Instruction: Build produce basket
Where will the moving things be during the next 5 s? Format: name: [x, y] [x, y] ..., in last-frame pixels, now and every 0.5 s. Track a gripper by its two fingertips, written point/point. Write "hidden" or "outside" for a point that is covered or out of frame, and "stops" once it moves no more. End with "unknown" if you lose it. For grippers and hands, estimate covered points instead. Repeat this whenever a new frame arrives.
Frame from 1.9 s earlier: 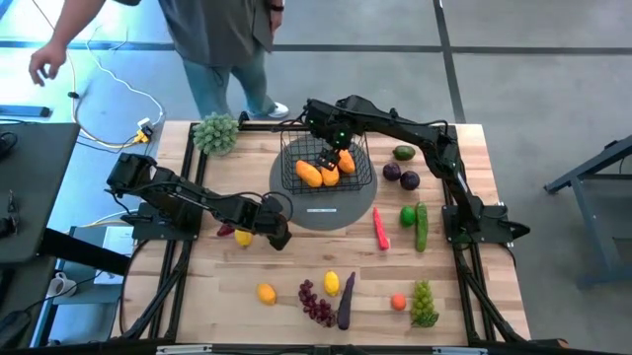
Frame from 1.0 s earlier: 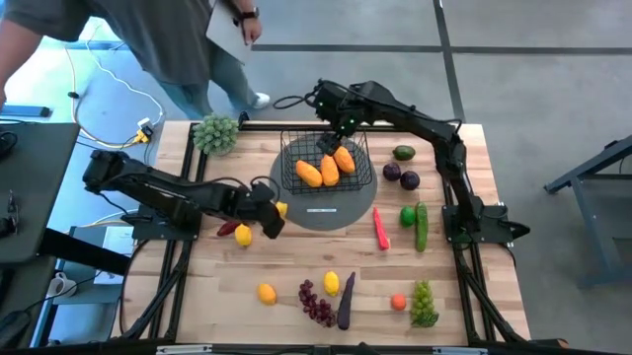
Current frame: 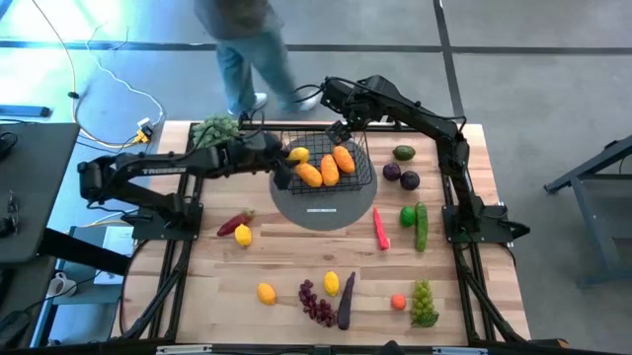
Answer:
yellow lemon: [298, 156] [302, 169] [302, 177] stops
robot's left gripper: [294, 155]/[299, 161] [298, 166]/[302, 174] [295, 160]/[302, 171] [298, 145]/[306, 157] [298, 132]/[307, 144] [298, 130]/[307, 142] [298, 130]/[307, 143] [296, 133]/[304, 147] stops
robot's right gripper: [345, 132]/[360, 122] [346, 129]/[362, 119] [351, 126]/[366, 115] [356, 121]/[370, 110] [382, 123]/[398, 112] [408, 141]/[426, 134] [417, 157]/[435, 152] [410, 158]/[427, 152] [404, 145]/[418, 135] [406, 155]/[413, 142] [403, 158]/[408, 144]

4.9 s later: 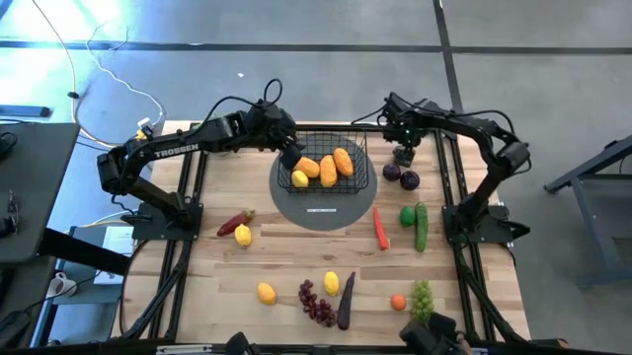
green avocado: [404, 153] [404, 153] [403, 153] [399, 139] [396, 125] [366, 124] [342, 135] [329, 141] [320, 144] stops
robot's left gripper: [295, 134]/[304, 147] [294, 133]/[304, 146] [294, 133]/[303, 145] [292, 136]/[300, 149] [288, 130]/[296, 142] [295, 137]/[299, 148] [297, 136]/[301, 148] [306, 141]/[303, 158] [309, 135]/[308, 152] [319, 135]/[319, 152] [321, 140]/[321, 151]
robot's right gripper: [403, 157]/[408, 143] [406, 160]/[411, 147] [406, 159]/[409, 152] [407, 155]/[411, 149] [400, 136]/[406, 133] [361, 132]/[368, 129] [339, 143]/[344, 140] [319, 151]/[324, 148] [317, 152]/[321, 148] stops

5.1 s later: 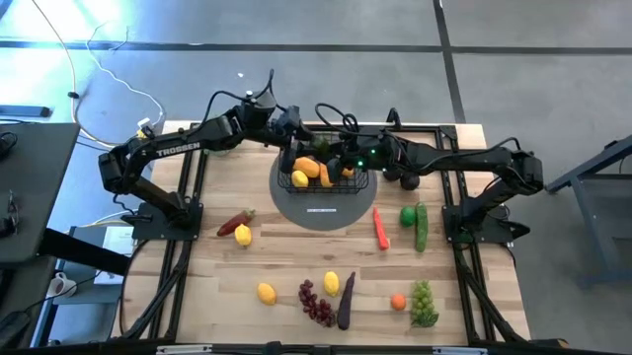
green avocado: [320, 146] [313, 151] [307, 157] [306, 166] [311, 179] stops
robot's left gripper: [321, 141]/[321, 150] [317, 141]/[317, 150] [301, 148]/[303, 157] [305, 161]/[308, 170] [305, 162]/[310, 175] [301, 149]/[305, 163] [295, 146]/[299, 161] stops
robot's right gripper: [315, 157]/[320, 151] [315, 156]/[325, 147] [328, 152]/[340, 143] [333, 153]/[345, 144] [335, 155]/[347, 146] [354, 150]/[367, 143] [376, 151]/[391, 147] [390, 157]/[407, 152] [389, 162]/[404, 155] [395, 168]/[409, 157] [389, 173]/[401, 161]

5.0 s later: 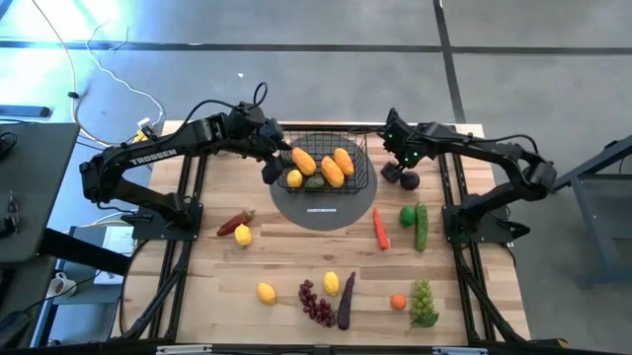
dark purple plum: [392, 172] [392, 172] [392, 169] [391, 154] [373, 139] [349, 151] [342, 170] [343, 177] [346, 179] stops
robot's left gripper: [291, 150]/[295, 164] [291, 149]/[296, 163] [291, 149]/[296, 163] [289, 146]/[295, 160] [285, 140]/[291, 154] [285, 140]/[291, 154] [285, 140]/[291, 154] [285, 140]/[291, 155] [276, 144]/[281, 159] [258, 170]/[256, 187] [252, 200]/[241, 216]
robot's right gripper: [389, 173]/[401, 161] [387, 174]/[399, 164] [389, 175]/[399, 168] [392, 161]/[400, 157] [370, 137]/[378, 132] [346, 163]/[353, 157] [339, 180]/[347, 172] [341, 183]/[352, 173] [341, 173]/[354, 163] stops

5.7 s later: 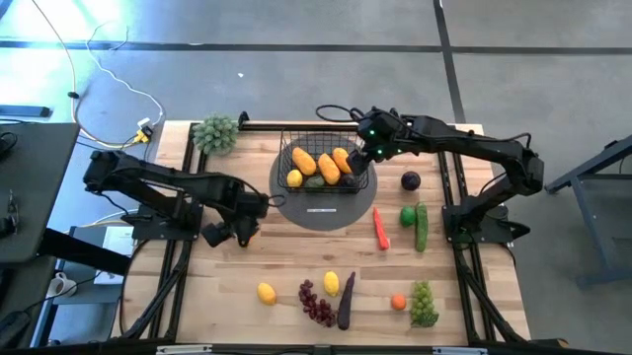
yellow lemon: hidden [243, 235] [243, 235] hidden hidden hidden hidden hidden hidden [309, 161] [313, 163]
robot's left gripper: [250, 226]/[235, 236] [251, 230]/[236, 240] [252, 231]/[238, 241] [250, 232]/[243, 237] [263, 233]/[258, 239] [292, 208]/[288, 215] [303, 178]/[301, 185] [304, 174]/[302, 182] [305, 146]/[304, 156] [301, 141]/[301, 156] [295, 147]/[294, 162]
robot's right gripper: [349, 161]/[362, 151] [350, 162]/[362, 152] [350, 162]/[362, 152] [351, 161]/[363, 151] [355, 159]/[366, 148] [359, 157]/[370, 147] [365, 162]/[378, 153] stops

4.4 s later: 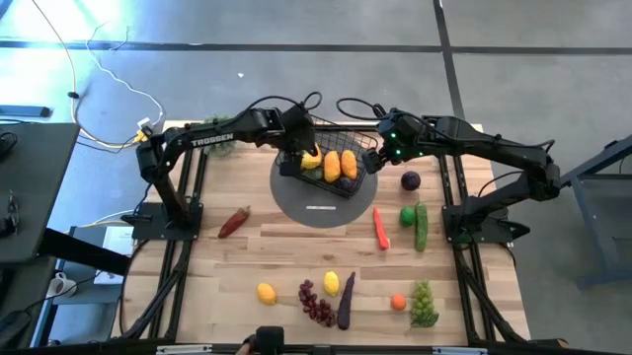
orange oblong fruit: [312, 152] [311, 152] [310, 152] [306, 154] [302, 156] stops
robot's left gripper: [302, 142]/[301, 157] [296, 145]/[296, 160] [288, 155]/[288, 170] [289, 166]/[288, 181] [288, 160]/[288, 175] [282, 166]/[283, 182] [278, 167]/[279, 183] [278, 166]/[278, 182] [272, 153]/[276, 168] [269, 147]/[274, 162] [268, 146]/[273, 161]
robot's right gripper: [364, 160]/[378, 153] [364, 160]/[378, 153] [364, 160]/[378, 153] [364, 161]/[378, 153] [365, 165]/[380, 158] [378, 187]/[394, 180] [397, 186]/[415, 179] [407, 178]/[425, 171] [402, 178]/[419, 174] [405, 179]/[422, 176] [402, 182]/[418, 181]

